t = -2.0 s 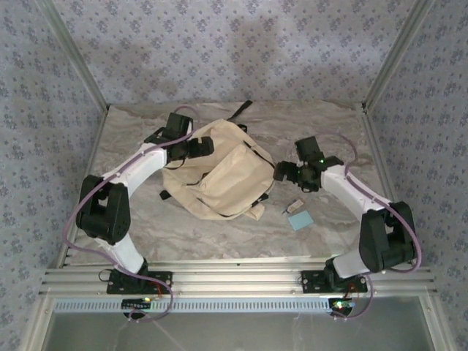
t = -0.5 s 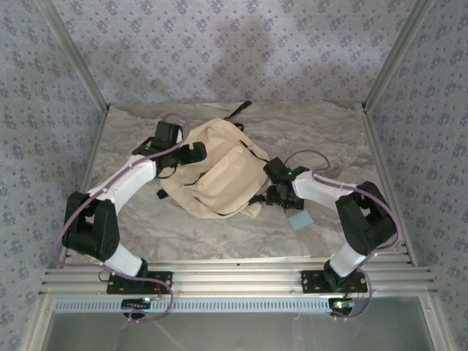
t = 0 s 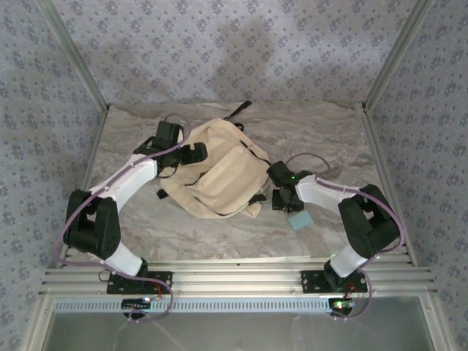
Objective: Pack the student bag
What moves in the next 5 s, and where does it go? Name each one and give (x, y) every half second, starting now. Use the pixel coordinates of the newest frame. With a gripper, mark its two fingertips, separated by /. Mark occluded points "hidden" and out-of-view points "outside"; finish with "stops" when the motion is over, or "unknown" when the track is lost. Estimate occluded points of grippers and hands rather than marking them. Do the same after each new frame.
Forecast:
beige backpack: (216, 170) (216, 170) (218, 172) (220, 175) (222, 178) stops
small clear bottle with blue tip: (290, 205) (281, 167) (280, 167) (279, 167) (278, 167) (278, 165) (277, 165) (276, 164) (265, 164) (236, 171) (235, 181)
robot's left gripper: (179, 157)/(202, 152) (192, 154)/(207, 155) (203, 168)/(220, 171) (209, 171)/(210, 171) (213, 171)/(224, 174) (210, 173)/(224, 176) (209, 164)/(222, 166) (211, 173)/(213, 173) (210, 159)/(211, 159) stops
robot's right gripper: (279, 205)/(290, 206) (280, 180)/(291, 181) (280, 183)/(290, 183) (277, 182)/(288, 182) (276, 179)/(286, 180) (276, 178)/(286, 179) (275, 177)/(285, 178) (275, 177)/(285, 177) (262, 173)/(271, 174) (235, 184)/(243, 185) (229, 185)/(238, 186)

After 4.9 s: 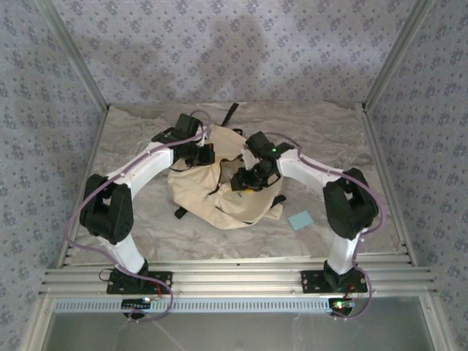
small clear bottle with blue tip: (235, 181) (232, 179) hidden (225, 177) stops
robot's right gripper: (233, 190)/(242, 191) (224, 178)/(236, 179) (231, 180)/(236, 180) (218, 175)/(223, 175) (266, 190)/(281, 192) (300, 216)/(320, 222) (296, 213)/(316, 227) (294, 210)/(309, 223) (293, 210)/(310, 224) (297, 211)/(313, 226) (299, 212)/(314, 226)

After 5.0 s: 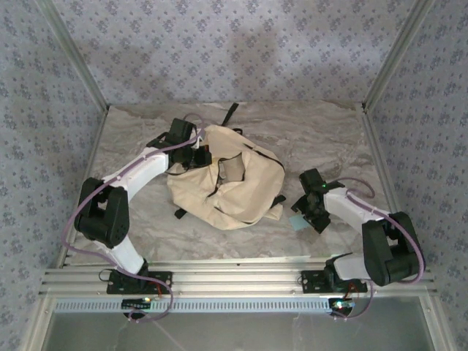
light blue sticky note pad: (301, 220) (304, 220) (299, 193) (255, 174) (231, 173) (232, 176) (232, 178) (228, 178) hidden hidden hidden
robot's left gripper: (210, 161)/(210, 161) (210, 161)/(210, 161) (210, 161)/(210, 161) (209, 160)/(210, 160) (209, 161)/(210, 161) (209, 161)/(210, 161) (209, 160)/(210, 160) (207, 159)/(208, 158) (204, 160)/(213, 157) (182, 165)/(204, 159) (168, 189)/(190, 178)
robot's right gripper: (299, 212)/(314, 226) (303, 215)/(313, 223) (296, 185)/(308, 193) (252, 166)/(264, 172) (229, 160)/(244, 169) (235, 165)/(243, 169) (231, 173)/(240, 177) (213, 161)/(220, 164) (222, 161)/(232, 163) (211, 194)/(222, 194) (203, 202)/(214, 203)

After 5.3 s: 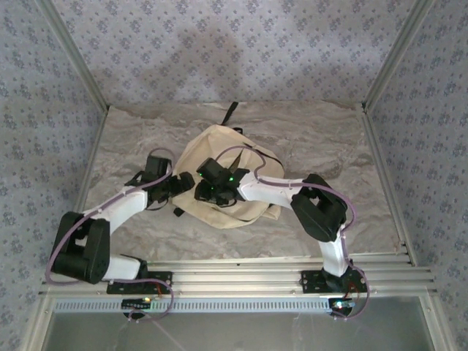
beige backpack: (226, 178) (231, 175) (234, 173) (234, 173) (233, 173) (235, 170) stops
robot's left gripper: (171, 192)/(190, 182) (183, 193)/(190, 189) (187, 195)/(193, 192) (185, 197)/(193, 193) (176, 179)/(184, 174) (181, 172)/(189, 167) stops
robot's right gripper: (200, 195)/(210, 197) (205, 188)/(216, 192) (223, 191)/(224, 191) (233, 177)/(234, 177) (216, 191)/(224, 184) (210, 197)/(214, 186) (212, 188)/(212, 187) (212, 180)/(215, 174) (210, 187)/(214, 180) (218, 183)/(219, 182) (220, 168)/(220, 167)

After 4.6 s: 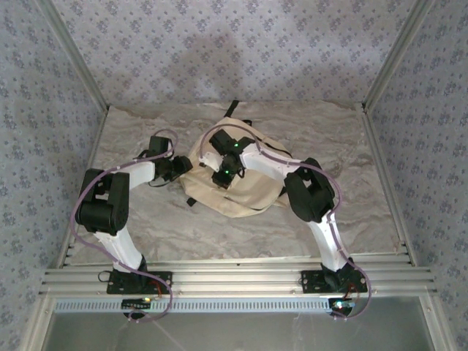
beige backpack: (235, 169) (235, 169) (235, 169) (235, 169) (235, 169) (234, 168) (232, 167) (226, 166) (224, 166) (226, 164) (228, 163)
robot's left gripper: (181, 172)/(190, 167) (181, 172)/(189, 167) (181, 172)/(189, 167) (181, 173)/(189, 167) (181, 173)/(189, 167) (181, 172)/(189, 167) (173, 168)/(190, 155) (186, 180)/(196, 162) (191, 178)/(195, 168) (197, 171)/(197, 170) (197, 171)/(198, 170)
robot's right gripper: (218, 183)/(219, 182) (221, 165)/(222, 165) (235, 160)/(237, 159) (220, 168)/(229, 164) (215, 177)/(222, 170) (221, 175)/(222, 174) (223, 162)/(223, 162) (206, 156)/(206, 156) (205, 158)/(205, 158) (202, 154)/(202, 154) (209, 153)/(215, 152)

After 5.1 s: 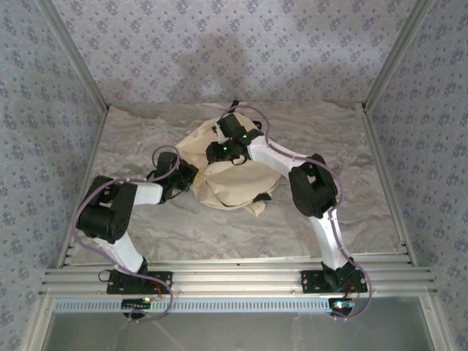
beige backpack: (229, 162) (229, 162) (229, 162) (224, 165) (217, 167) (211, 170) (214, 168) stops
robot's left gripper: (197, 171)/(198, 170) (198, 171)/(198, 170) (196, 172)/(196, 171) (193, 172)/(193, 171) (187, 173)/(187, 172) (171, 176)/(174, 171) (184, 154)/(198, 146) (185, 148)/(203, 144) (206, 163)/(221, 164) (208, 166)/(212, 166) (199, 163)/(216, 163)
robot's right gripper: (210, 156)/(217, 155) (209, 158)/(214, 158) (219, 157)/(220, 157) (247, 149)/(247, 149) (263, 142)/(264, 142) (278, 137)/(278, 137) (250, 148)/(255, 149) (248, 136)/(260, 139) (243, 143)/(248, 145) (251, 144)/(252, 144) (257, 136)/(272, 141)

